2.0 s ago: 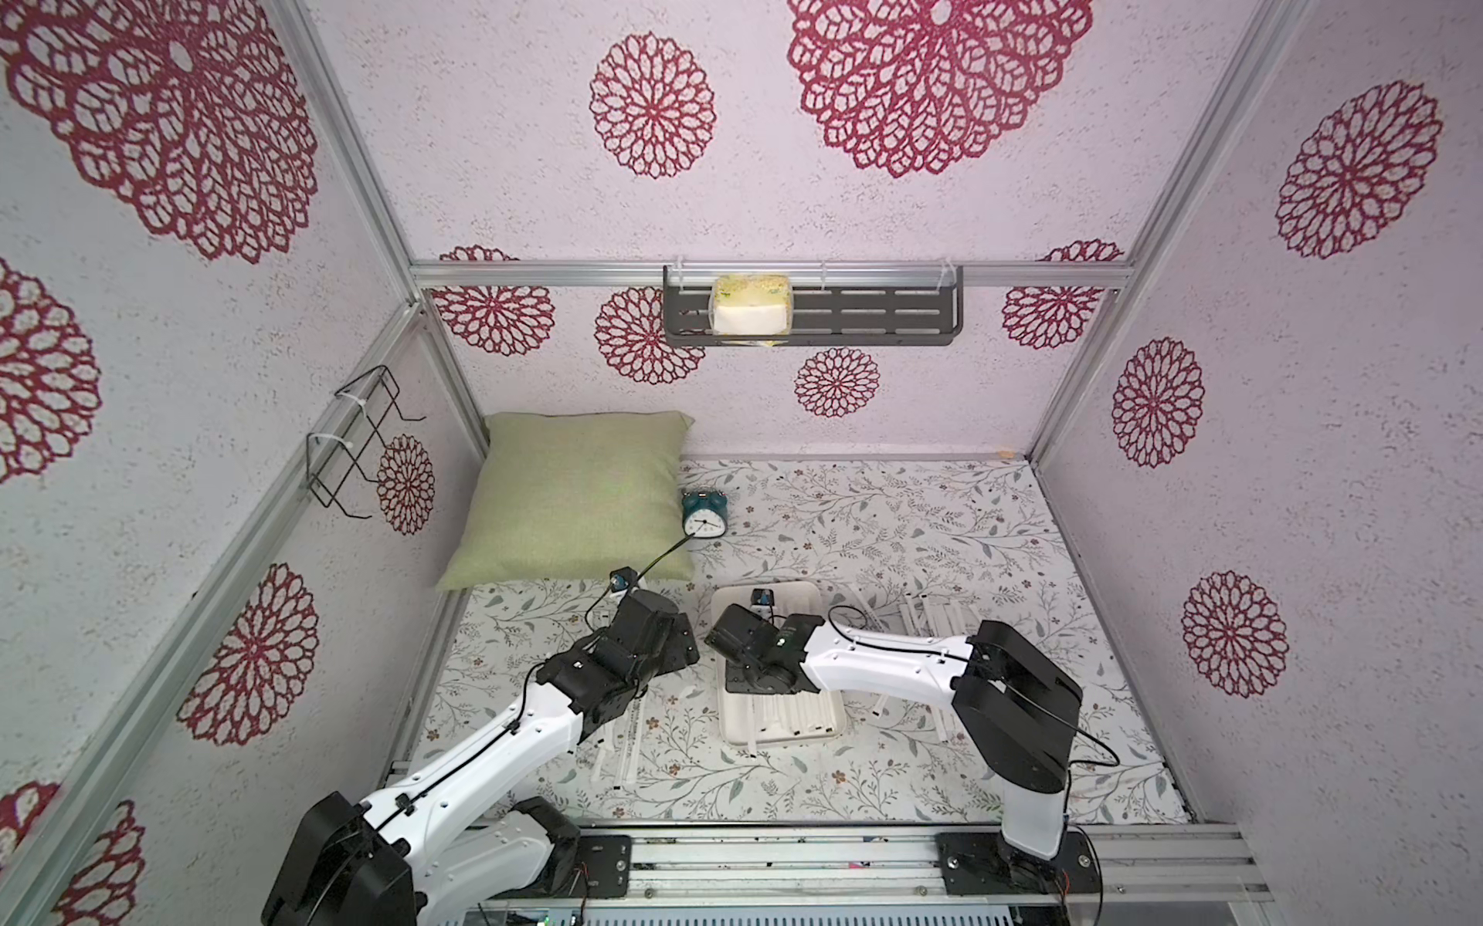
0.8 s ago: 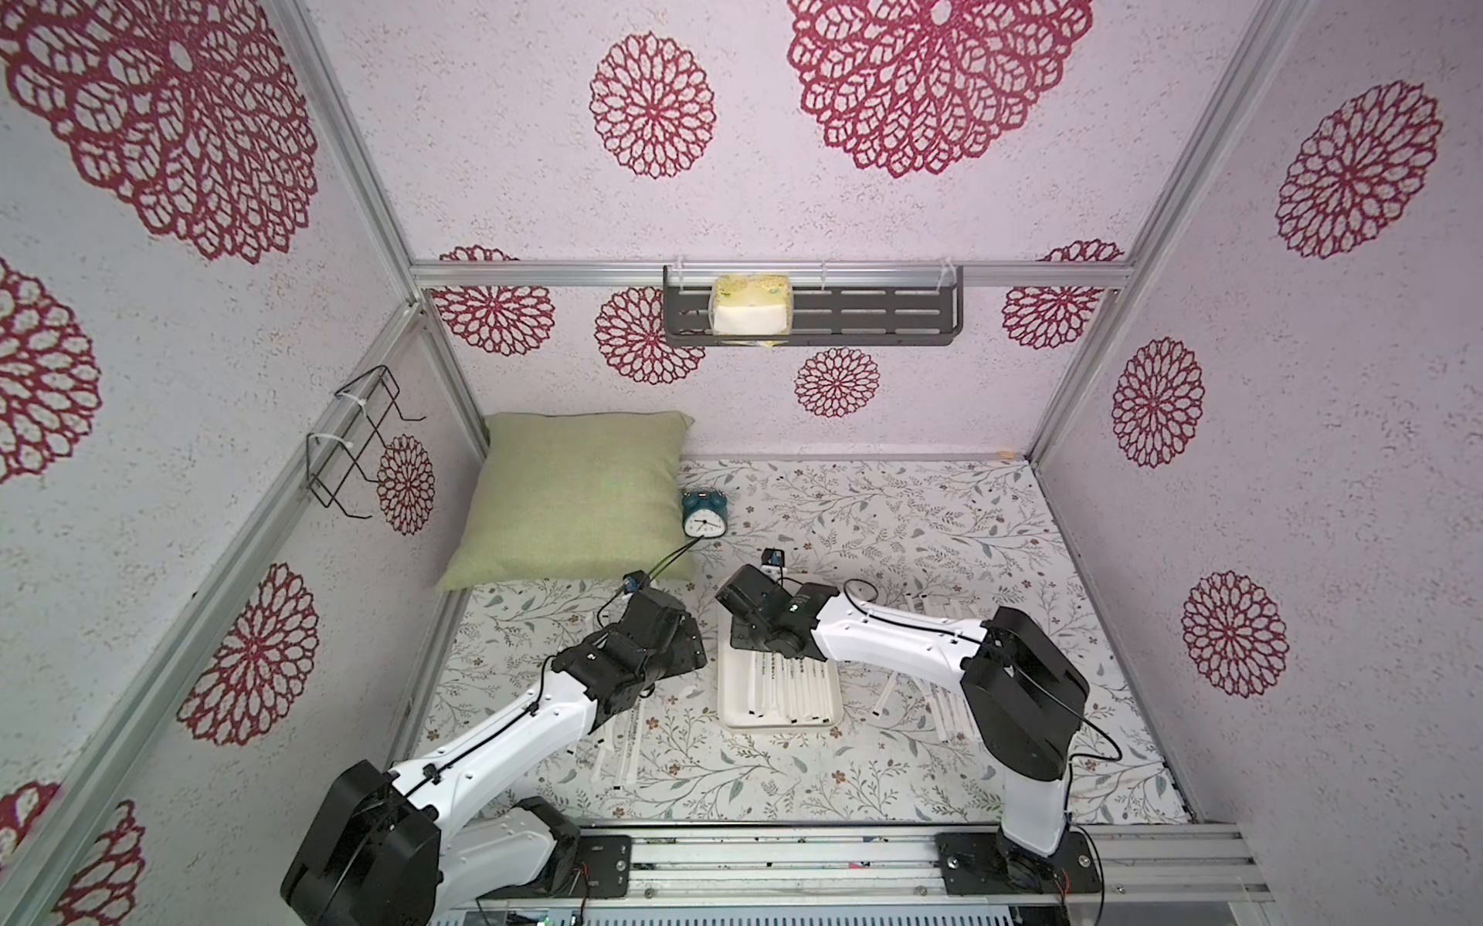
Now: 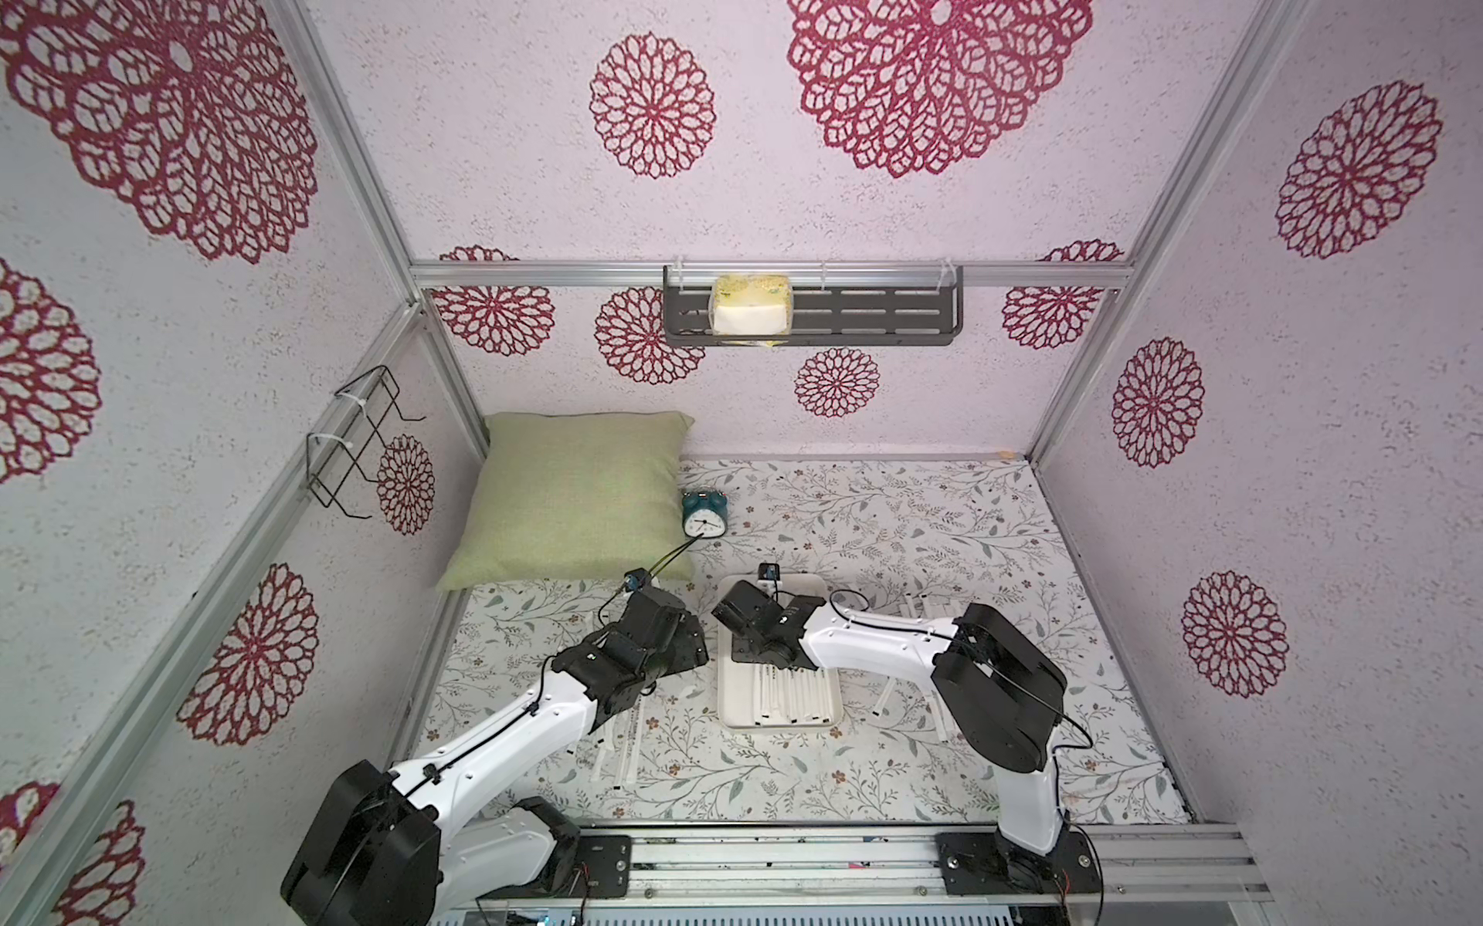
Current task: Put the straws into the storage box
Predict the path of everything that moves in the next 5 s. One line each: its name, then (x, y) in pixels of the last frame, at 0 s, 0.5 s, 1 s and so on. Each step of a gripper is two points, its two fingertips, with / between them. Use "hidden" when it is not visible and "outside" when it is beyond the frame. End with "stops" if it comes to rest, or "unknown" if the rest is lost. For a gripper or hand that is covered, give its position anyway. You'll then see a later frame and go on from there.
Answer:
white wrapped straw: (904, 660) (904, 660) (904, 660) (904, 660) (892, 658) (871, 649) (750, 642) (729, 649) (737, 652) stops
robot's left gripper: (656, 645)/(701, 633) (655, 645)/(701, 633) (683, 617)/(730, 611) (720, 638)/(766, 637) (715, 639)/(762, 639) (681, 640)/(726, 633) (653, 637)/(699, 625) stops
robot's right gripper: (757, 639)/(759, 639) (752, 638)/(764, 639) (847, 622)/(857, 624) (880, 624)/(894, 624) (875, 625)/(883, 625) (865, 608)/(866, 608) (744, 617)/(745, 617) (740, 639)/(741, 639) (744, 642)/(745, 643) (749, 647)/(750, 647) (737, 637)/(752, 638)

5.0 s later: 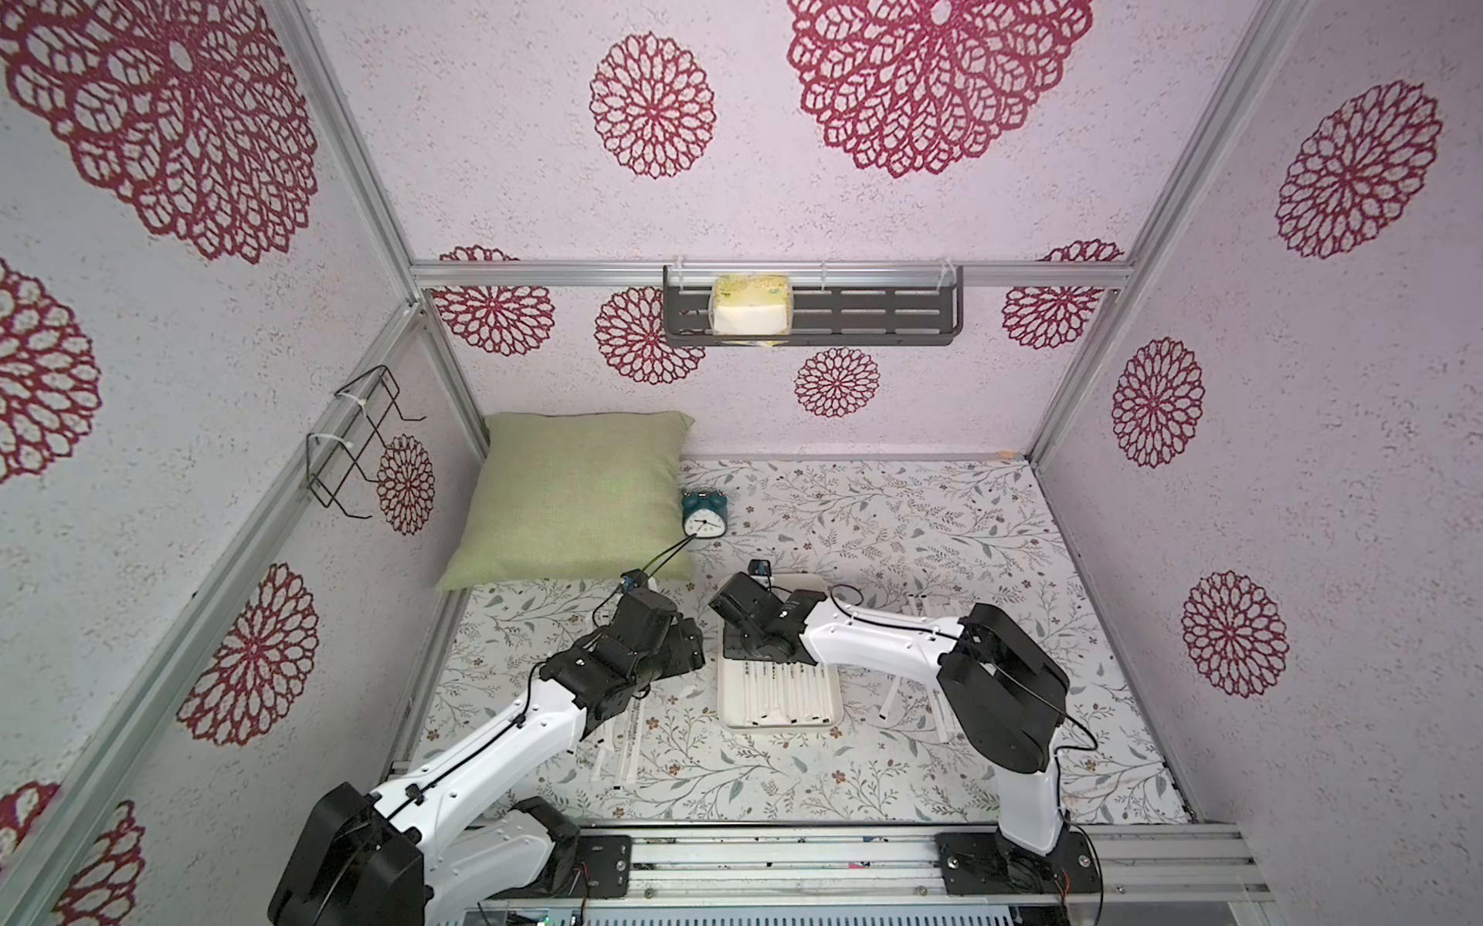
white wrapped straw: (899, 664) (899, 664) (899, 664) (853, 681) (858, 679) (860, 678) (855, 678) (816, 648) (746, 643) stops
robot's left gripper: (655, 647)/(700, 635) (706, 624)/(753, 623) (748, 644)/(796, 652) (716, 637)/(764, 640) (709, 637)/(757, 640) (708, 640)/(756, 642) (688, 644)/(736, 642) (657, 635)/(705, 627) (651, 644)/(698, 635) (647, 645)/(693, 635) (637, 648)/(681, 636)
robot's right gripper: (737, 637)/(752, 638) (866, 637)/(887, 644) (893, 664)/(906, 670) (854, 680)/(858, 681) (869, 656)/(891, 662) (866, 629)/(890, 637) (851, 646)/(858, 647) (814, 604)/(815, 605) (740, 609)/(741, 609) (734, 629)/(736, 629) (734, 627)/(737, 627)

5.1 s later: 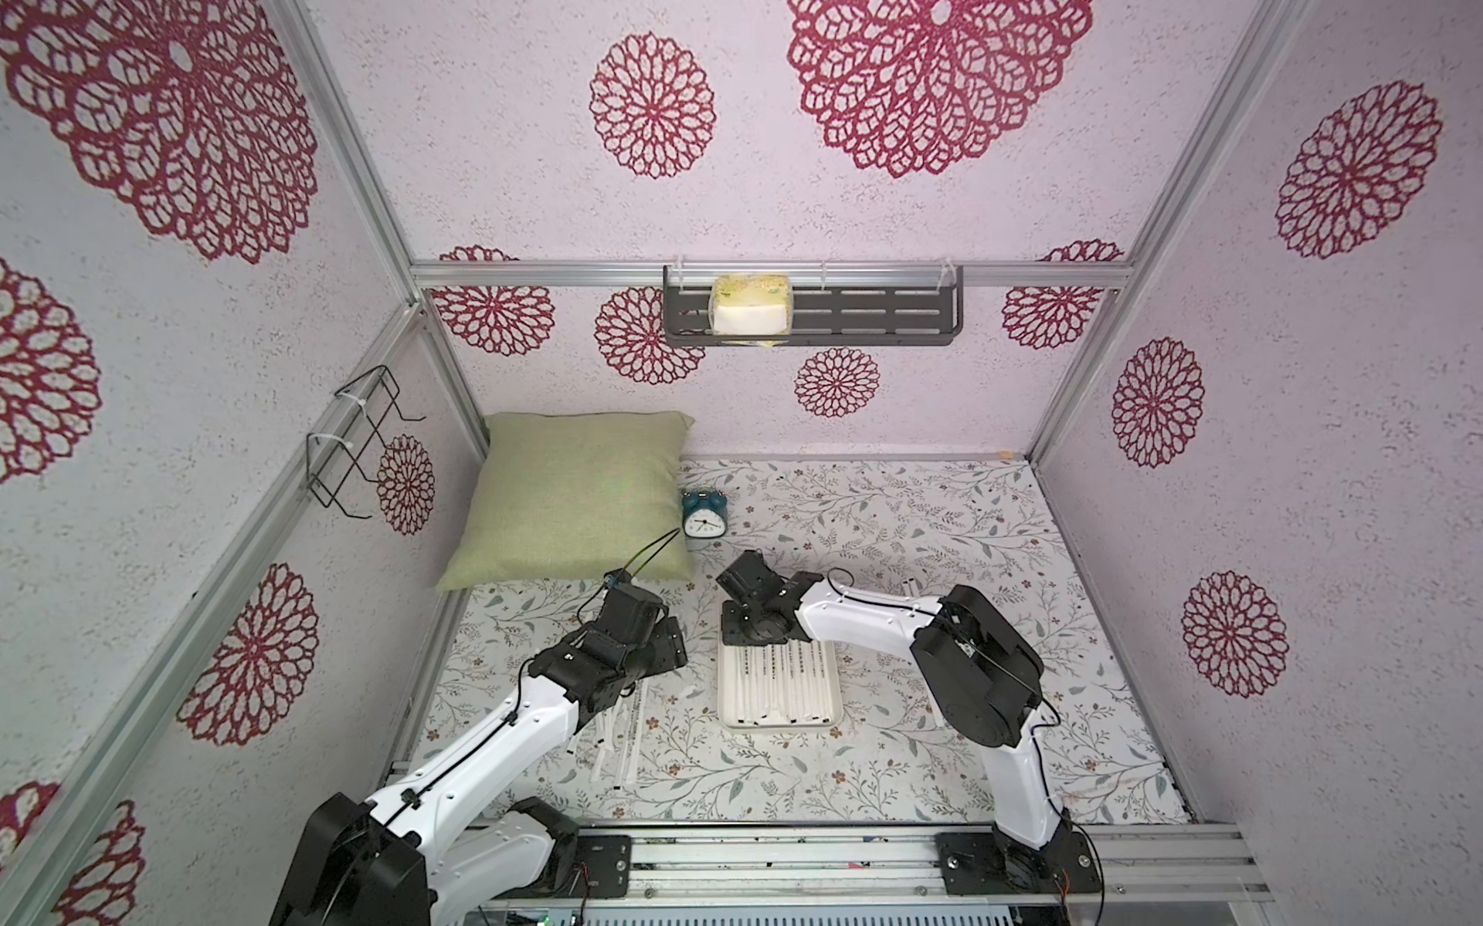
white wrapped straw: (637, 727) (637, 727) (637, 727) (642, 725) (669, 693) (718, 649) (750, 652) stops
robot's left gripper: (636, 649)/(680, 636) (622, 663)/(659, 651) (636, 694)/(658, 689) (640, 695)/(654, 692) (657, 681)/(661, 680) (731, 612)/(733, 612) (728, 642)/(734, 643) (725, 644)/(737, 646) (718, 607)/(741, 609) (658, 629)/(693, 625) (665, 644)/(704, 635)
robot's right gripper: (736, 629)/(738, 629) (730, 627)/(749, 628) (740, 626)/(758, 628) (745, 628)/(762, 630) (752, 628)/(767, 630) (801, 603)/(816, 607) (811, 613)/(825, 617) (813, 616)/(826, 619) (842, 616)/(856, 620) (912, 647)/(920, 649) (912, 654)/(924, 656)

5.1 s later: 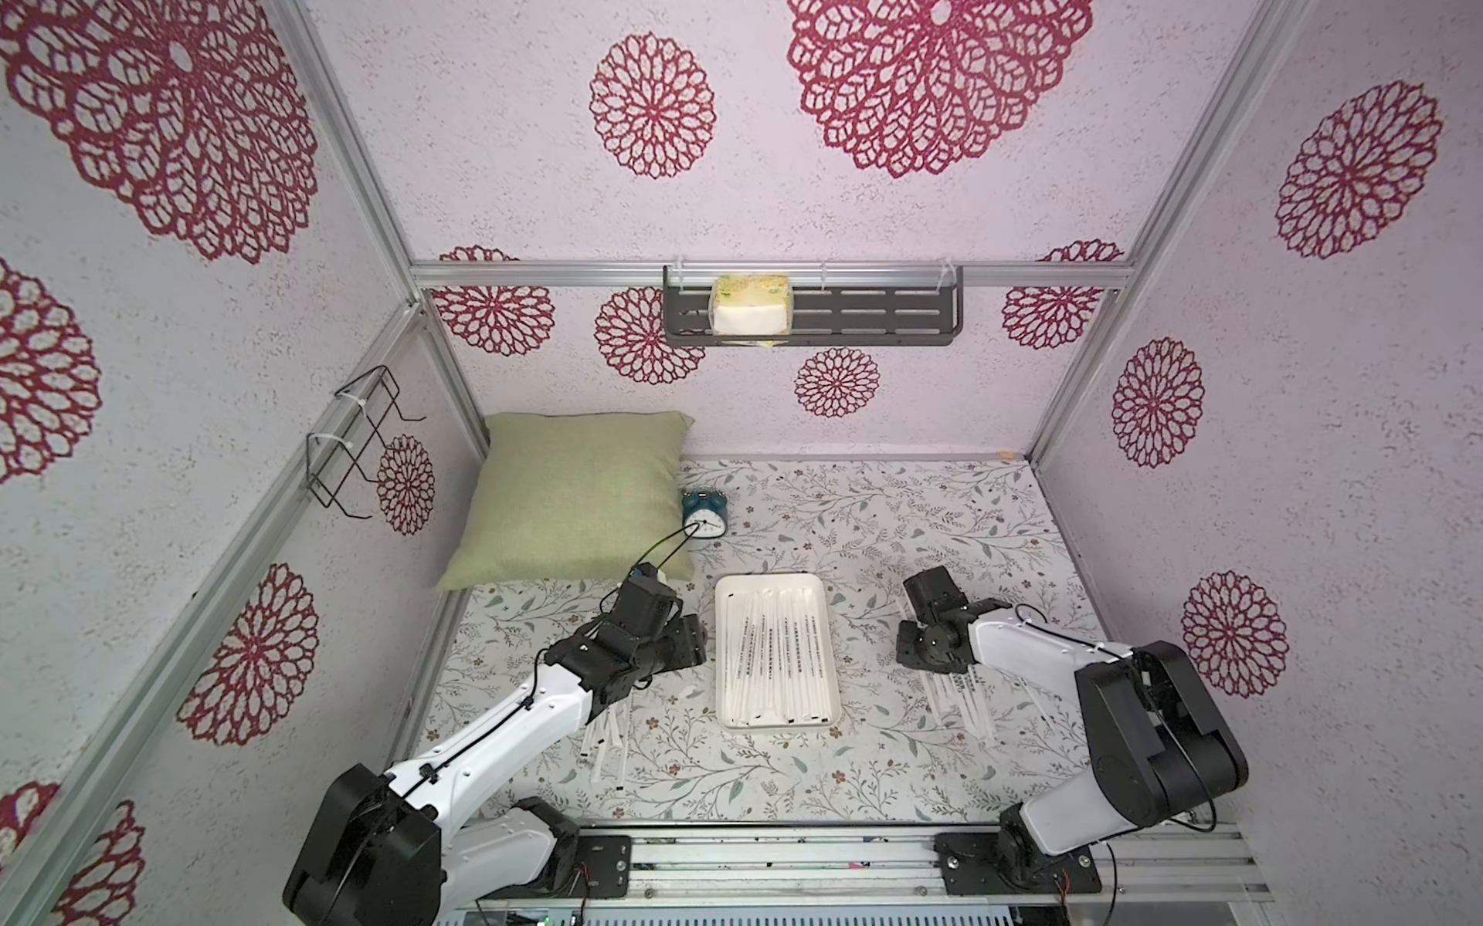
white wrapped straw: (925, 674) (893, 666) (834, 648) (749, 634) (728, 645) stops
robot's left gripper: (666, 643)/(705, 634) (668, 645)/(707, 637) (668, 662)/(703, 653) (676, 671)/(706, 661) (684, 675)/(711, 665) (685, 674)/(712, 664) (683, 675)/(711, 665) (678, 643)/(712, 635) (684, 644)/(720, 639) stops
robot's right gripper: (910, 655)/(921, 657) (881, 650)/(897, 652) (865, 637)/(867, 637) (746, 636)/(747, 636) (731, 652)/(732, 652) (728, 646)/(733, 647) (726, 647)/(740, 649) (818, 621)/(825, 622) (788, 634)/(794, 634) (764, 627)/(770, 627) (746, 623)/(752, 623)

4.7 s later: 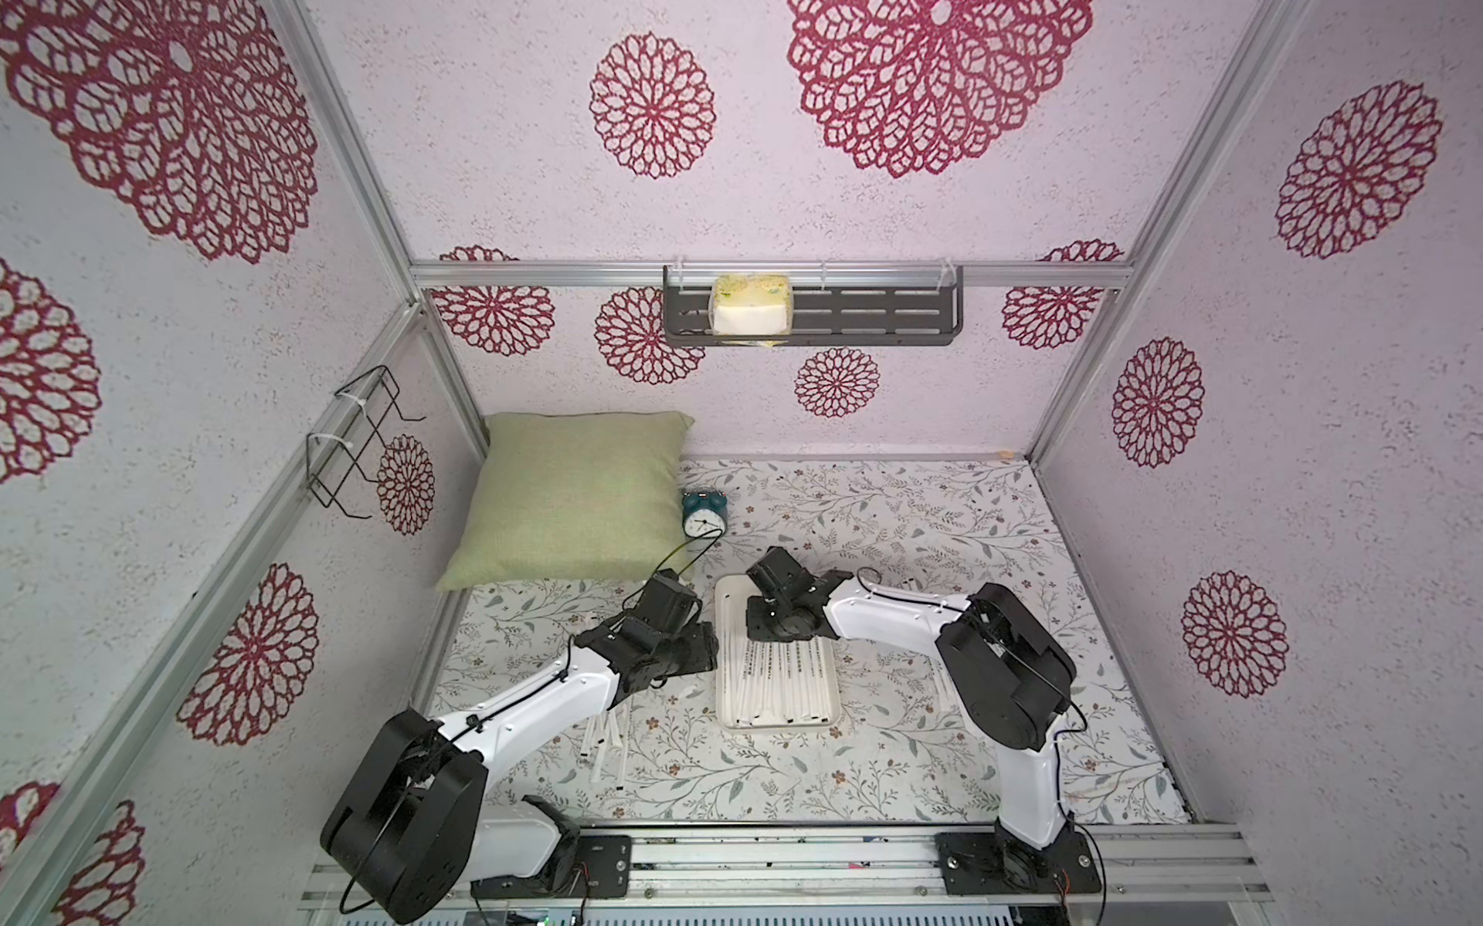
white wrapped straw: (941, 660) (941, 660) (941, 660) (941, 660) (941, 660) (941, 660) (929, 654) (869, 643) (748, 642) stops
robot's left gripper: (682, 651)/(717, 646) (680, 655)/(715, 649) (680, 652)/(715, 647) (679, 648)/(713, 643) (672, 647)/(708, 642) (728, 634)/(773, 640) (723, 641)/(768, 646) (665, 641)/(709, 635) (644, 643)/(687, 632) stops
robot's right gripper: (755, 626)/(761, 626) (746, 624)/(752, 624) (751, 627)/(758, 627) (729, 646)/(735, 645) (760, 635)/(771, 635) (905, 629)/(921, 631) (912, 629)/(921, 630) (869, 623)/(871, 623) (744, 631)/(745, 631) (724, 641)/(729, 642) (772, 616)/(787, 619)

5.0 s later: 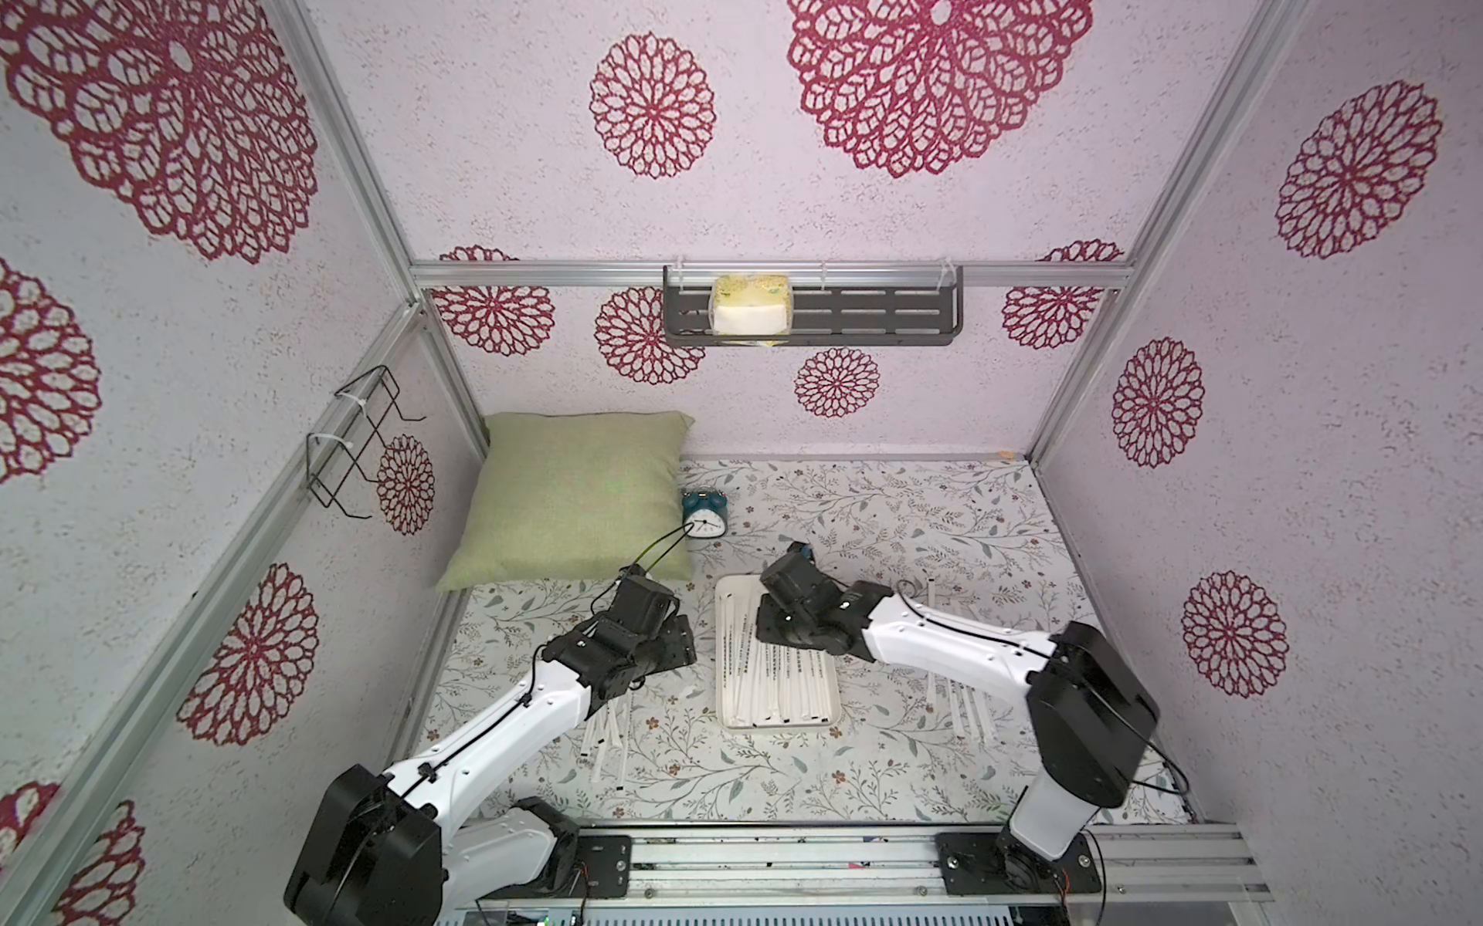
white wrapped straw: (934, 653) (934, 653) (928, 648) (877, 641) (780, 642) (749, 649) stops
white wrapped straw: (621, 725) (621, 725) (621, 725) (621, 725) (621, 725) (621, 725) (621, 725) (621, 725) (668, 697) (717, 668) (747, 651)
robot's left gripper: (651, 647)/(693, 638) (746, 643)/(788, 647) (753, 642)/(795, 649) (678, 631)/(719, 626) (595, 647)/(652, 624) (592, 659)/(640, 636) (618, 671)/(638, 662) (624, 696)/(642, 690) (640, 689)/(643, 688) (711, 599)/(714, 599) (753, 626)/(755, 626)
robot's right gripper: (760, 621)/(775, 624) (916, 636)/(932, 641) (920, 637)/(933, 640) (892, 634)/(894, 634) (758, 622)/(759, 622) (734, 648)/(737, 648) (725, 639)/(742, 641) (740, 616)/(757, 619) (750, 619)/(766, 622) (787, 599)/(803, 603) (805, 610)/(821, 614)

